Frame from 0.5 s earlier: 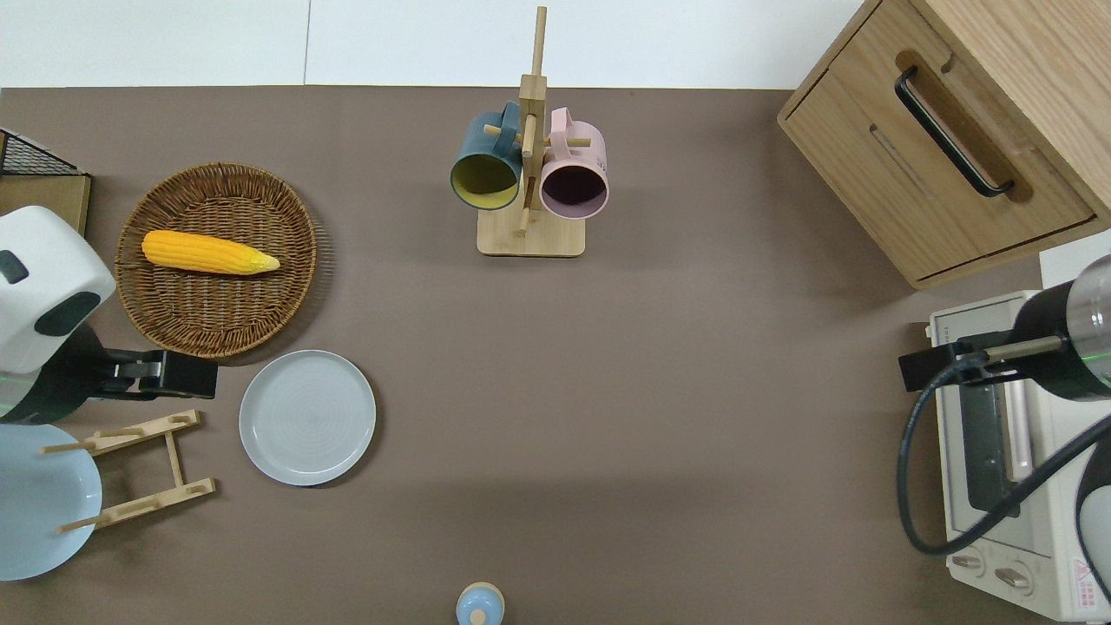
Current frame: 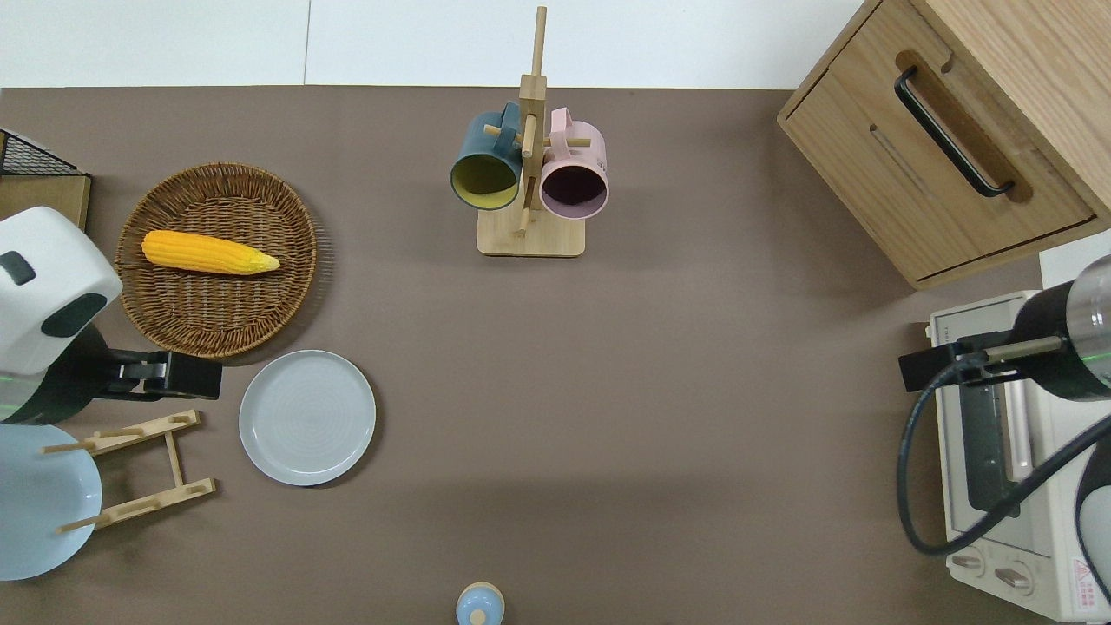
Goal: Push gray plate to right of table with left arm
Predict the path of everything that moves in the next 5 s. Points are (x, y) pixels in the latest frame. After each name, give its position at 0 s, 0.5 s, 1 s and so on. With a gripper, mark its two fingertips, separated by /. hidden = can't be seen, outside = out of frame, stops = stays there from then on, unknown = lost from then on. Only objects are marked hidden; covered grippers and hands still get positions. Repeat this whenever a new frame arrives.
robot's left gripper: (214, 388)/(111, 389) (212, 387)/(110, 389) (208, 386)/(106, 389) (192, 372)/(100, 382) (212, 375)/(133, 388) (234, 394)/(164, 408) (257, 412)/(196, 426) (261, 420)/(206, 433) (263, 428)/(236, 432) (251, 429)/(249, 429) (270, 426)/(268, 427)

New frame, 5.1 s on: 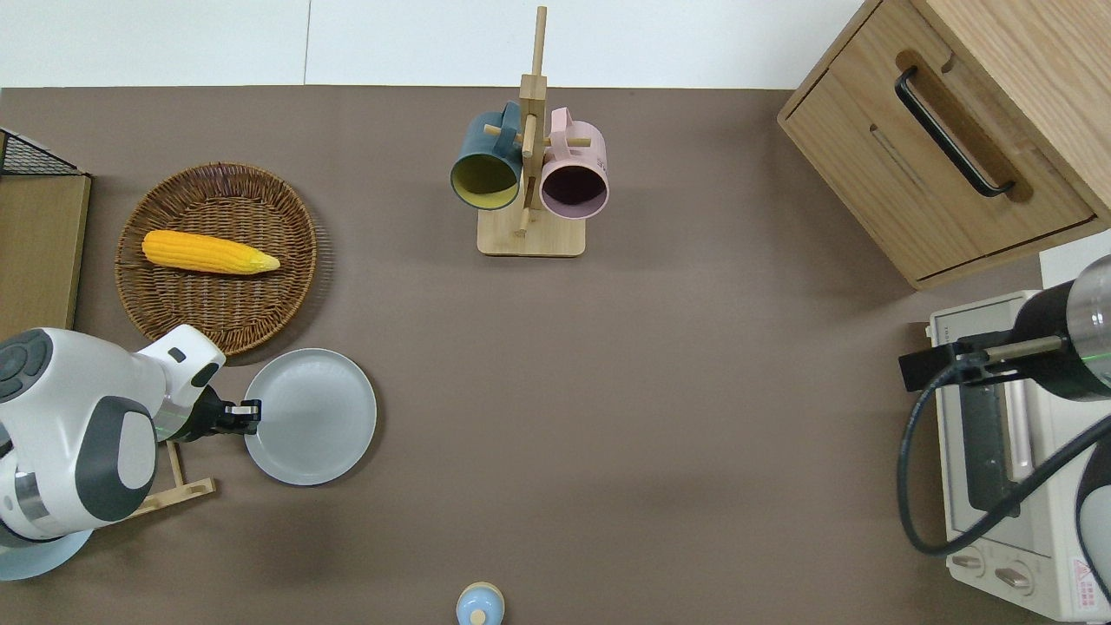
gray plate: (311, 417) (399, 424) (488, 431) (553, 437) (597, 447) (650, 452) (662, 445) stops
robot's left gripper: (278, 426)/(276, 426) (351, 430)/(349, 431) (434, 442)/(432, 442) (508, 455)/(507, 456) (554, 472)/(552, 472) (596, 470)/(594, 471) (612, 461)/(602, 464) (614, 456)/(559, 469) (524, 427)/(456, 435) (411, 375)/(333, 389) (284, 351)/(197, 370)

